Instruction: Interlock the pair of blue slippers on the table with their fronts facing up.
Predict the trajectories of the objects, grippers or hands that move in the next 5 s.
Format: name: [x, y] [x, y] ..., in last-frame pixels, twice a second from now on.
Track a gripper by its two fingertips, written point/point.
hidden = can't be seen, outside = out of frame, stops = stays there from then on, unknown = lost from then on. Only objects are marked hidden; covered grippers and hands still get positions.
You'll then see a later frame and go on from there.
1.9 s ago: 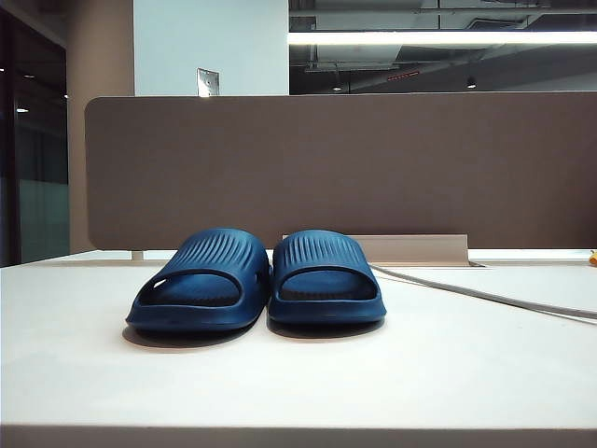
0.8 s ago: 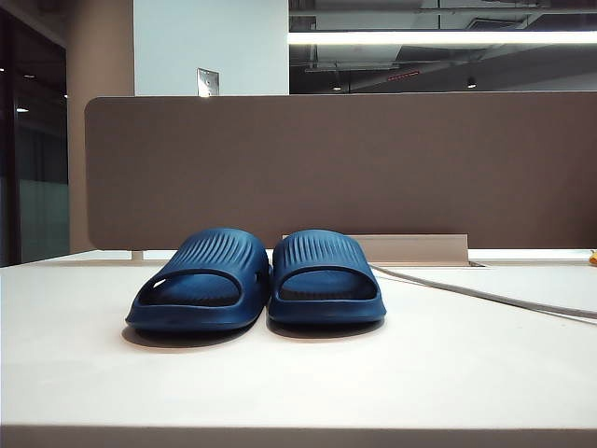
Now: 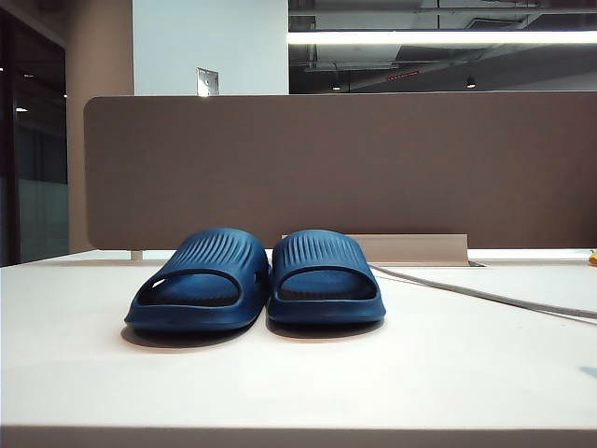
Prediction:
robot's left gripper: outside [46, 149]/[47, 145] [112, 170]/[114, 167] [170, 215]/[172, 212] [196, 196]/[199, 188] [178, 251]/[195, 214] [225, 256]/[241, 214] [215, 273]/[237, 221] [196, 278]/[220, 228] [204, 286]/[226, 237] [215, 275]/[228, 243]
robot's right gripper: outside outside [579, 156]/[579, 157] [530, 141]/[531, 142] [455, 141]/[455, 142] [431, 128]/[432, 128] [429, 127]/[429, 127] [428, 125]/[428, 125] [428, 125]/[428, 125] [416, 117]/[417, 118] [409, 118]/[410, 119]

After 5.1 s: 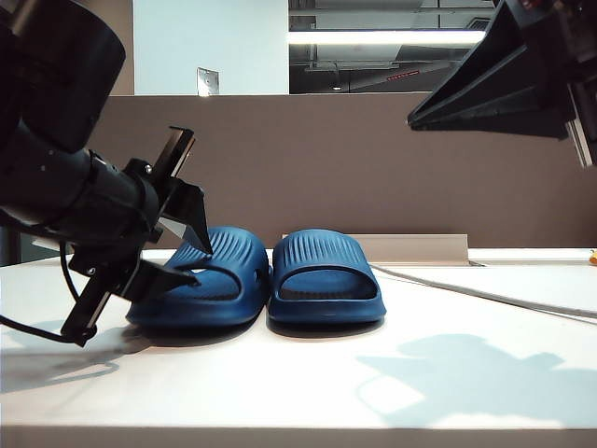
blue slipper: [202, 278] [202, 280] [203, 279] [209, 260] [171, 218] [107, 215] [98, 221] [93, 225] [98, 224] [114, 220] [124, 218]
robot's left gripper: [215, 276]/[226, 249] [212, 278]/[221, 260] [214, 272]/[216, 268] [219, 264]/[221, 260] [177, 178]/[180, 174] [103, 164]/[107, 162] [79, 176]/[83, 174] [80, 175]/[83, 173] [80, 174]/[84, 173] [99, 166]/[102, 164] [104, 163]/[107, 161]
robot's right gripper: [409, 122]/[409, 122] [404, 163]/[404, 164] [404, 163]/[404, 163] [404, 163]/[404, 163] [415, 172]/[415, 172] [351, 224]/[351, 225] [306, 201]/[332, 233] [308, 219]/[326, 254] [304, 234]/[319, 269] [313, 260]/[328, 295] [331, 254]/[345, 288]

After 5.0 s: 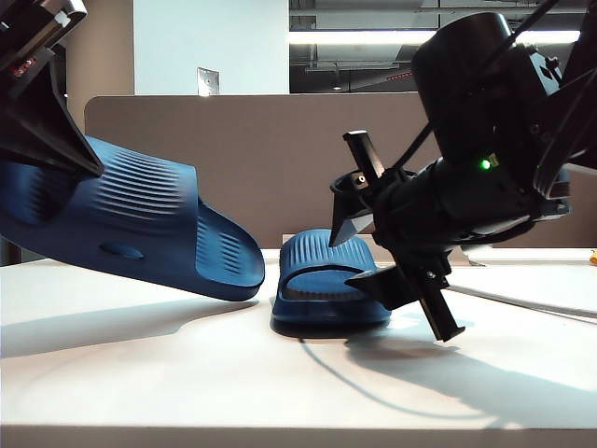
blue slipper: [124, 217] [123, 220] [122, 220] [121, 220] [128, 217] [142, 214] [154, 201] [155, 218] [155, 240] [153, 250] [156, 260]
blue slipper: [330, 279] [321, 272] [321, 269] [354, 263] [412, 222] [450, 191] [455, 174] [440, 160] [428, 185] [434, 209] [435, 218]
robot's left gripper: [104, 163]/[107, 161] [104, 163]/[107, 161] [103, 166]/[106, 164] [102, 166]/[105, 164] [105, 164]/[108, 163] [126, 152]/[128, 150] [95, 128]/[96, 125] [104, 184]/[105, 180] [104, 186]/[104, 182] [97, 196]/[98, 192] [95, 199]/[96, 195]
robot's right gripper: [329, 254]/[343, 288] [305, 245]/[317, 277] [306, 262]/[307, 264] [345, 244]/[346, 246] [405, 184]/[406, 186] [486, 144]/[487, 147] [498, 124]/[498, 127] [485, 99]/[485, 103] [471, 135]/[472, 139] [470, 121]/[471, 124] [487, 164]/[489, 168]

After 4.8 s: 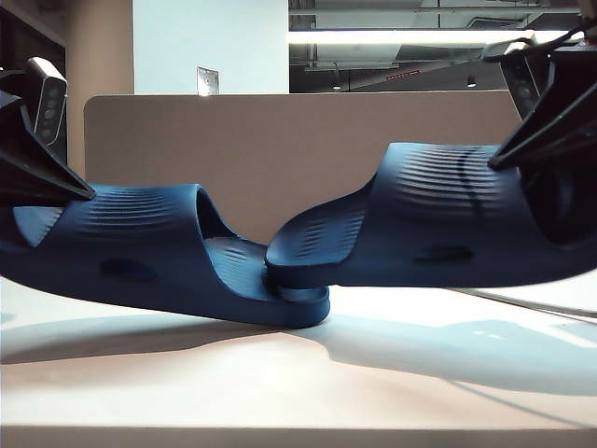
blue slipper: [152, 256] [162, 266] [167, 271] [170, 274] [179, 271] [187, 268] [188, 271] [191, 271] [196, 267] [201, 263] [206, 258]
blue slipper: [439, 220] [429, 215] [405, 225] [377, 249] [365, 262] [363, 264] [357, 264] [349, 262] [335, 257] [319, 251] [305, 249]
robot's left gripper: [96, 198]/[96, 194] [99, 215]/[100, 211] [110, 216]/[111, 213] [100, 254]/[101, 252] [114, 242]/[116, 240] [140, 241]/[141, 240] [136, 246]/[137, 245] [144, 253]/[145, 252] [149, 242]/[151, 241] [162, 244]/[163, 243] [172, 240]/[173, 239]
robot's right gripper: [493, 163]/[494, 166] [471, 154]/[472, 157] [469, 174]/[470, 177] [424, 205]/[425, 208] [422, 232]/[423, 234] [423, 256]/[425, 258] [420, 257]/[421, 258] [400, 256]/[401, 256] [393, 250]/[394, 250] [367, 247]/[368, 247] [345, 248]/[347, 248]

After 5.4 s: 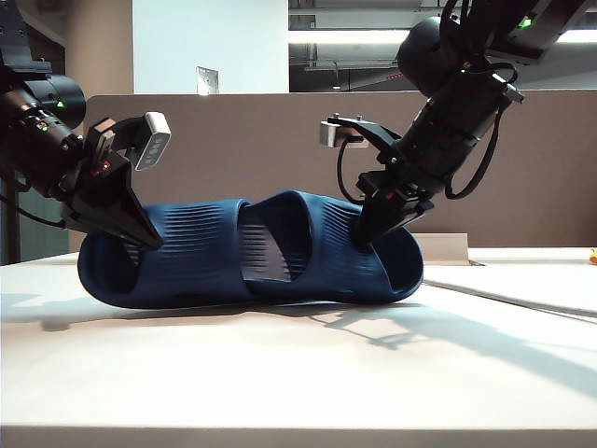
blue slipper: [208, 257] [211, 253] [211, 252] [212, 253] [215, 251] [220, 241] [215, 248] [211, 253] [209, 261] [214, 262] [223, 271]
blue slipper: [301, 248] [297, 247] [295, 247] [297, 242] [303, 231] [314, 218] [311, 240] [306, 239] [302, 237] stops
robot's left gripper: [176, 241]/[177, 239] [180, 236]/[181, 234] [180, 235]/[181, 233] [181, 235]/[182, 233] [179, 230]/[180, 229] [180, 220]/[181, 217] [179, 221]/[180, 219] [170, 227]/[171, 224] [163, 237]/[165, 234] [176, 228]/[177, 225] [184, 249]/[185, 246]
robot's right gripper: [343, 249]/[344, 248] [336, 250]/[337, 249] [334, 248]/[336, 248] [326, 250]/[345, 246] [326, 200]/[349, 202] [341, 194]/[367, 198] [356, 222]/[397, 223] [379, 158]/[423, 163] outside outside outside

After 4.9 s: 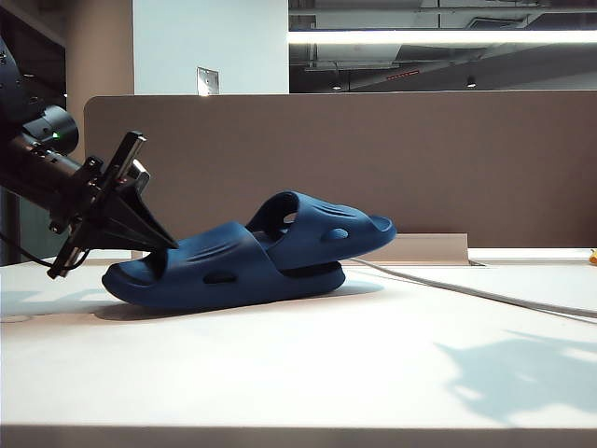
robot's left gripper: [183, 249]/[184, 246] [189, 254]/[194, 245] [171, 267]/[195, 225] [115, 81]/[131, 33] outside outside outside outside outside outside outside
robot's right gripper: outside outside outside/[576, 9] outside/[572, 11] outside/[576, 27] outside outside outside [578, 70]/outside [574, 129]/[584, 135] [595, 217]/[595, 217]

